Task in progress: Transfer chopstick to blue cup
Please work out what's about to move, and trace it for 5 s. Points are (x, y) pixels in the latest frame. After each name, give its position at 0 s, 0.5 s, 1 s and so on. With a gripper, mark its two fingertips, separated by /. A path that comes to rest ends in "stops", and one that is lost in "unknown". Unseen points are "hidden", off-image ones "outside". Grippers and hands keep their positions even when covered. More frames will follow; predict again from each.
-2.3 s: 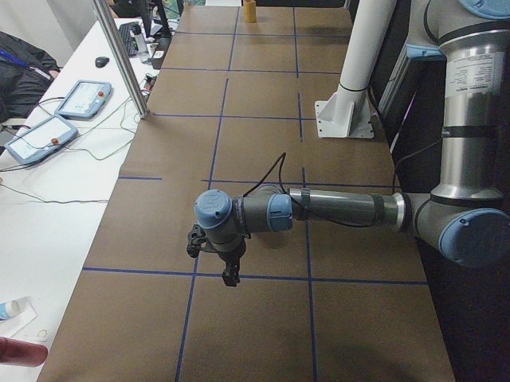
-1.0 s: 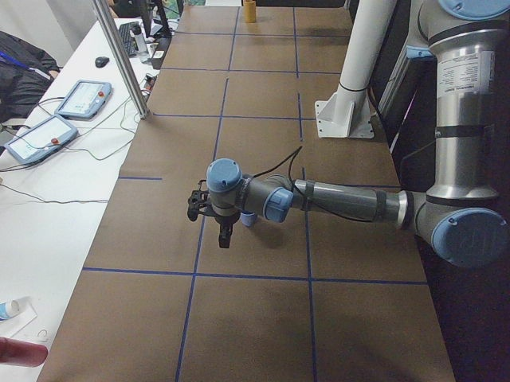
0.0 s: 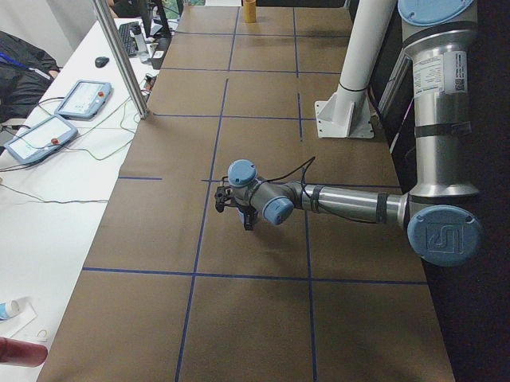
blue cup: (249, 213) (246, 181) (244, 149) (246, 123) (250, 101) (251, 104) (252, 107) stops
left gripper: (249, 230)/(250, 218) (246, 192)/(247, 183) (243, 154)/(244, 147) (246, 127)/(247, 121) (251, 104)/(252, 99) (247, 101)/(248, 95) (242, 98)/(244, 92) (239, 97)/(240, 91) (237, 105)/(238, 98) (238, 110)/(240, 102) (238, 114)/(241, 105)

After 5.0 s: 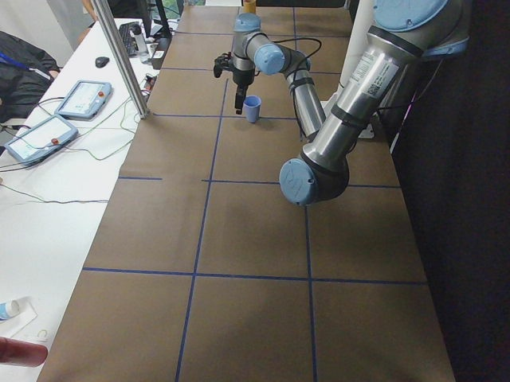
pink chopstick: hidden hidden hidden hidden hidden hidden hidden hidden hidden (237, 33) (239, 45)
left gripper: (238, 114)/(241, 105) (239, 114)/(241, 105) (239, 114)/(241, 105) (239, 114)/(242, 105) (240, 113)/(242, 104) (240, 114)/(242, 105) (239, 115)/(242, 106) (233, 126)/(239, 115) (220, 145)/(232, 132) (208, 164)/(225, 150) (200, 178)/(220, 162)
right gripper: outside outside outside outside outside outside outside outside outside (222, 17)/(224, 15) (224, 30)/(227, 28)

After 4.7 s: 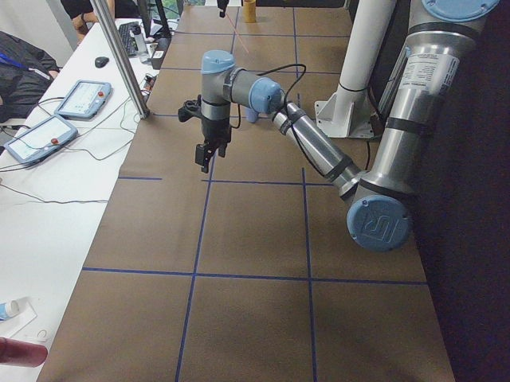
pink chopstick: (237, 33) (239, 52) (242, 71) (245, 88) (244, 93) (244, 99) stops
left gripper: (203, 171)/(222, 156) (198, 181)/(218, 165) (193, 191)/(214, 174) (189, 201)/(210, 182) (189, 207)/(210, 187) (190, 213)/(210, 191) (191, 230)/(210, 206) (193, 246)/(212, 220) (196, 262)/(214, 234) (201, 280)/(217, 253) (209, 293)/(221, 268)
right gripper: (222, 17)/(224, 15) (226, 37)/(228, 34) (230, 56)/(232, 53) (234, 69)/(236, 66) (236, 51)/(238, 48) (238, 34)/(240, 29) outside outside outside outside outside

